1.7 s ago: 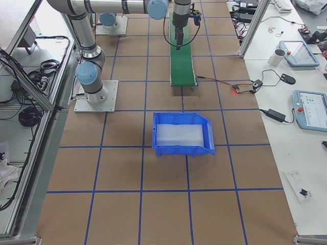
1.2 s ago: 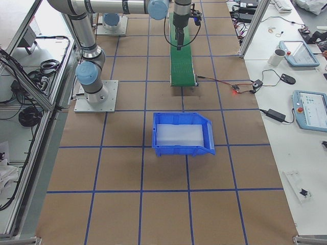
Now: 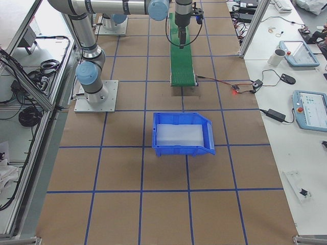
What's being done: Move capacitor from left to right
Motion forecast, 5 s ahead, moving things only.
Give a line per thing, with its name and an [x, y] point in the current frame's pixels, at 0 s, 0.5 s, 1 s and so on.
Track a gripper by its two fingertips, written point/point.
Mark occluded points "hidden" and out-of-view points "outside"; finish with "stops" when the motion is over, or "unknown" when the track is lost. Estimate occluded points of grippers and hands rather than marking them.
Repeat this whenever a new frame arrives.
robot's left gripper: outside outside outside outside outside/[168, 0] outside/[170, 4] outside/[169, 5] outside/[169, 4] [168, 1]/[168, 4] [167, 0]/[167, 2] outside
robot's right gripper: [180, 39]/[181, 49] [182, 38]/[183, 48] [180, 38]/[181, 49] [187, 47]/[187, 58] [190, 53]/[190, 64] [188, 56]/[187, 65] stops

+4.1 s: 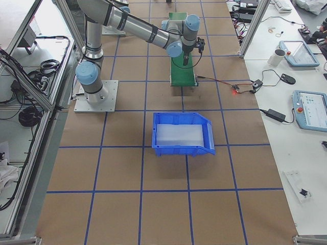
robot's left gripper: [168, 1]/[168, 3] outside/[167, 2] outside outside outside/[173, 2] outside/[173, 2] [175, 3]/[176, 5] [180, 8]/[181, 10] [184, 16]/[185, 18] [182, 19]/[183, 22] [180, 19]/[181, 21]

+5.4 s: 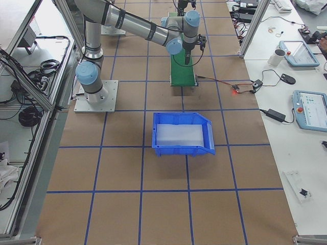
robot's left gripper: [178, 20]/[179, 22] [178, 19]/[178, 22] [176, 16]/[178, 23] [175, 9]/[177, 17] outside/[183, 2] outside outside outside outside stops

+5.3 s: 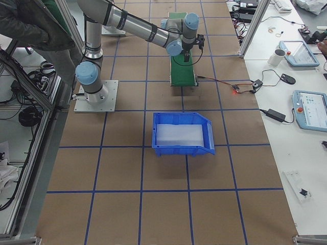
small black capacitor: [183, 53] [183, 56] [183, 59] [183, 62] [183, 62] [184, 62] [188, 61] [187, 75] [184, 90] [182, 106] [182, 115]
robot's right gripper: [185, 51]/[185, 62] [183, 52]/[184, 63] [183, 52]/[183, 62] [181, 55]/[182, 64] [181, 59]/[181, 66] [182, 61]/[182, 65] [186, 60]/[186, 64] [186, 70]/[186, 73] [184, 88]/[184, 92] [179, 106]/[179, 111] [179, 119]/[179, 124]

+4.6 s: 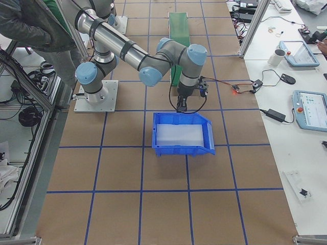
small black capacitor: [182, 108] [182, 116] [183, 123] [183, 129] [182, 132] stops
robot's right gripper: [178, 108]/[179, 113] [179, 120]/[180, 125] [180, 123]/[180, 128] [180, 128]/[180, 133] [179, 131]/[179, 136] [180, 130]/[180, 135] [183, 125]/[183, 134] [184, 109]/[185, 123] [186, 85]/[187, 98] [187, 60]/[186, 71] [185, 42]/[183, 53]

